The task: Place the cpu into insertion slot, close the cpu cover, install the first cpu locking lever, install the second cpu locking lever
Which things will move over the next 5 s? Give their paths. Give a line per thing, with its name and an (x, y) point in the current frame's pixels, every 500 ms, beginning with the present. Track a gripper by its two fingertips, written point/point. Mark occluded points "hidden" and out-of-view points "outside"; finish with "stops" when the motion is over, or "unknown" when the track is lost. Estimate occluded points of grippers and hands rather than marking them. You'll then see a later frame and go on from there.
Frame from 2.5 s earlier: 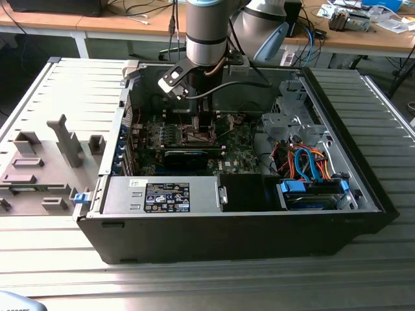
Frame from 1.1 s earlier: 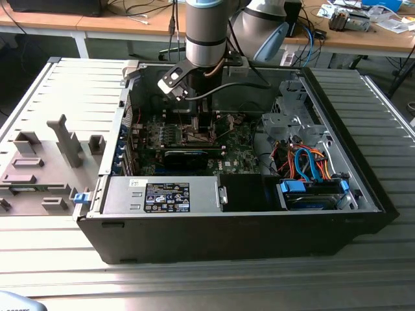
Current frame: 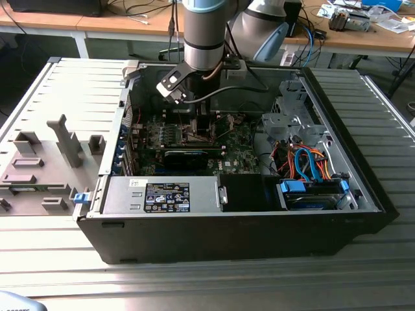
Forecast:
gripper: (202, 136)/(200, 123) (201, 136)/(200, 124) (201, 137)/(200, 124) (201, 137)/(200, 125) (200, 138)/(199, 125) (199, 139)/(198, 127) (198, 142)/(197, 129) stops

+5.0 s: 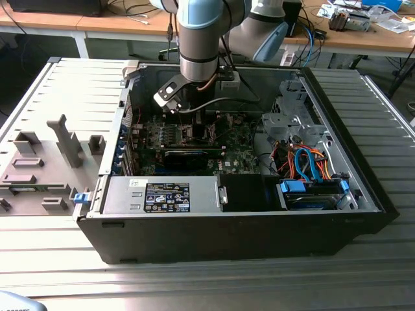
gripper: (198, 144)/(197, 132) (198, 145)/(197, 131) (198, 145)/(197, 131) (198, 142)/(197, 128) (198, 141)/(198, 127) (199, 138)/(198, 123) (199, 138)/(198, 124) (198, 135)/(198, 131) (198, 135)/(198, 135) (199, 139)/(199, 139) (199, 141)/(199, 141)

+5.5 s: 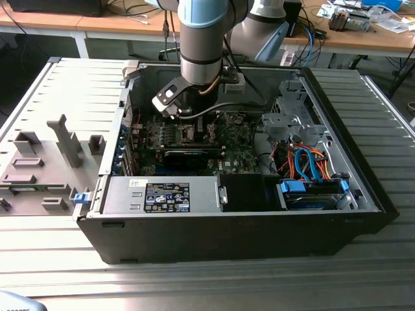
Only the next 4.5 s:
gripper: (199, 143)/(199, 142) (199, 142)/(199, 142) (199, 138)/(199, 138) (198, 135)/(198, 135) (198, 137)/(198, 136) (199, 135)/(199, 134) (199, 132)/(199, 132) (199, 129)/(199, 128) (199, 125)/(199, 125) (199, 122)/(199, 122)

